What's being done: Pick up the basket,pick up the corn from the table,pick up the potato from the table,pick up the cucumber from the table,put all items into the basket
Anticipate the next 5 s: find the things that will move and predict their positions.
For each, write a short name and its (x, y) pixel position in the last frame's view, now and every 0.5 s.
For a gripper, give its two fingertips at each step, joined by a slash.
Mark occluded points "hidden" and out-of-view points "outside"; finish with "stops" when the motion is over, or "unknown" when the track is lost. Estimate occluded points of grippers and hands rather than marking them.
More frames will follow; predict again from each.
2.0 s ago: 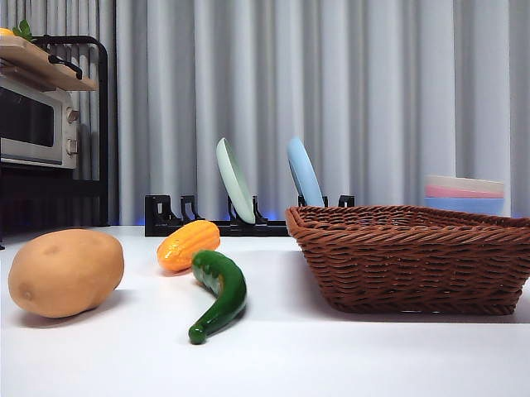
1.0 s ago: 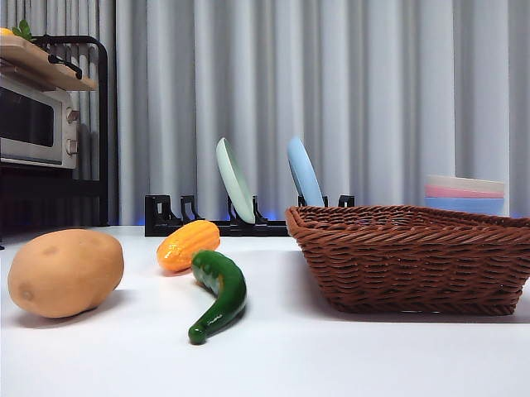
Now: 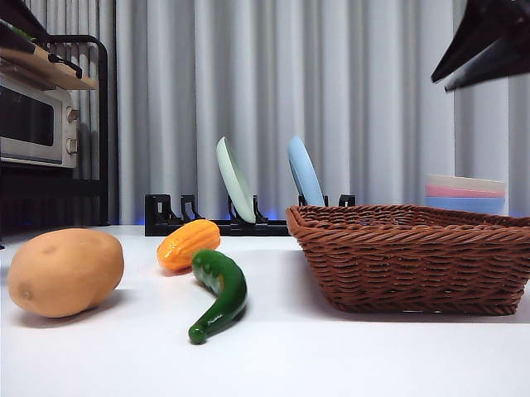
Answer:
brown wicker basket: (417, 257) (418, 257) (430, 234) (419, 251) (419, 248) (430, 193) (419, 138) (381, 176) (336, 174) (350, 168) (361, 166)
yellow corn cob: (188, 246) (188, 246) (188, 246) (188, 246) (188, 246) (188, 246) (200, 207) (257, 20) (311, 147) (371, 159) (381, 160)
left gripper: (35, 51)/(50, 40) (9, 67)/(69, 36) (47, 85)/(79, 38) (48, 94)/(88, 53) (75, 109)/(115, 70) (146, 166)/(197, 143) (174, 211)/(226, 201) (229, 22)/(276, 7) (286, 151)/(330, 151) outside (0, 33)/(66, 50)
right gripper: (432, 81)/(446, 90) (421, 150)/(467, 171) (436, 192)/(474, 204) (442, 200)/(492, 212) (460, 233)/(471, 232) (459, 158)/(470, 155) (456, 107)/(466, 104) (404, 154)/(414, 151) (369, 143)/(378, 141) (382, 141)/(392, 138) (392, 142)/(402, 140)

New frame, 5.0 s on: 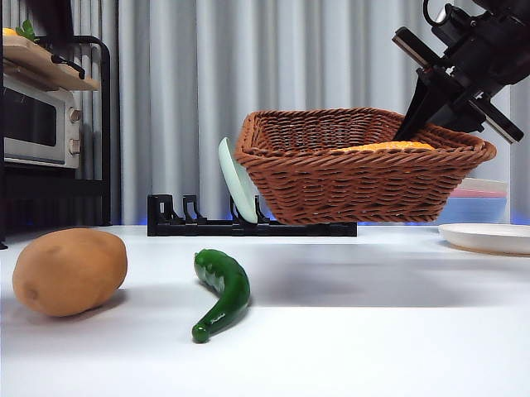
brown wicker basket: (362, 165) (362, 165) (362, 166) (345, 167) (323, 168) (353, 168) (399, 163) (394, 154) (387, 159) (338, 166) (288, 172)
yellow corn cob: (381, 160) (380, 160) (381, 161) (365, 159) (344, 157) (362, 166) (403, 164) (399, 154) (395, 158) (356, 156) (310, 158)
tan potato: (66, 273) (66, 272) (49, 235) (176, 36) (283, 120) (357, 146) (403, 146) (398, 135) (391, 139) (342, 137) (294, 137)
green cucumber: (224, 294) (224, 294) (224, 294) (224, 294) (224, 294) (224, 294) (224, 294) (215, 294) (174, 208) (178, 81) (230, 74)
left gripper: (0, 33)/(66, 50) (19, 264)/(125, 276) (0, 244)/(108, 264) outside (246, 111)/(309, 92) (220, 36)/(274, 12) (133, 139)/(235, 109) (186, 275)/(263, 258) (169, 206)/(223, 203) (184, 79)/(232, 81) (235, 85)/(281, 76)
right gripper: (393, 142)/(402, 140) (393, 142)/(402, 140) (392, 143)/(402, 141) (375, 142)/(385, 139) (359, 138)/(368, 136) (394, 139)/(404, 136) (440, 138)/(449, 135) (436, 130)/(446, 127) (428, 132)/(438, 130) (379, 130)/(389, 128) (333, 128)/(343, 127)

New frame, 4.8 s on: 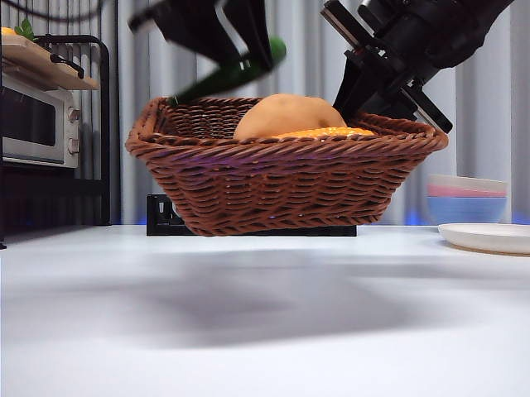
brown wicker basket: (284, 165) (292, 181) (276, 227) (265, 255) stops
yellow corn cob: (313, 149) (306, 170) hidden hidden hidden hidden hidden hidden hidden hidden hidden
tan potato: (291, 129) (299, 147) (293, 197) (289, 227) stops
left gripper: (240, 68)/(270, 70) (229, 106)/(294, 83) outside outside outside outside outside outside outside outside outside
right gripper: (330, 122)/(340, 122) (337, 136)/(347, 135) (328, 168)/(365, 184) (346, 108)/(388, 132) outside (440, 5)/(443, 9) (448, 27)/(451, 30) (450, 32)/(453, 36) stops

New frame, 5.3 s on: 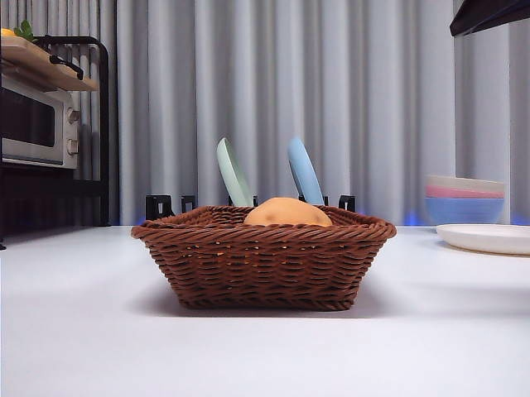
right gripper: (450, 32)/(454, 36) (450, 32)/(454, 36) (450, 32)/(454, 36) (468, 27)/(472, 31) outside outside outside outside outside outside outside

